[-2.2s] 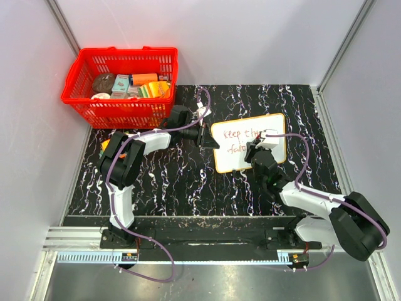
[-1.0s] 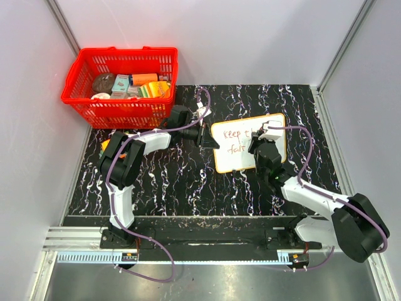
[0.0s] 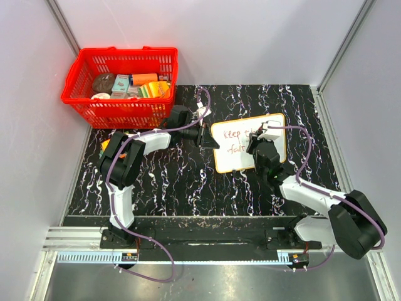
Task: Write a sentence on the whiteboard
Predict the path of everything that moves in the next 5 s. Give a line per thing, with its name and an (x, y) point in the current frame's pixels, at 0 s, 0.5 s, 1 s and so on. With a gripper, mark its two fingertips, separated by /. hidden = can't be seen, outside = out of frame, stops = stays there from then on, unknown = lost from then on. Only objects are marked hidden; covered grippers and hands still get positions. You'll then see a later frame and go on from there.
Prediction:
robot's right gripper: (253, 134)/(254, 134) (255, 141)/(256, 141) (255, 143)/(255, 143) (254, 138)/(255, 138) stops

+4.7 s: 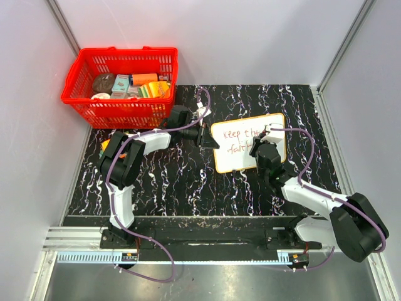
red whiteboard marker: (259, 136) (261, 138) (262, 139) (270, 137) (279, 136) (281, 137) (275, 138) (272, 137) (270, 135) (267, 133) (267, 133)
robot's right gripper: (257, 138)/(258, 138) (258, 140)/(258, 140) (258, 142)/(259, 142) (262, 138)/(263, 138) (274, 136)/(274, 136) (276, 137)/(277, 137) (265, 141)/(266, 141) (268, 139)/(269, 139) (265, 137)/(266, 137) stops

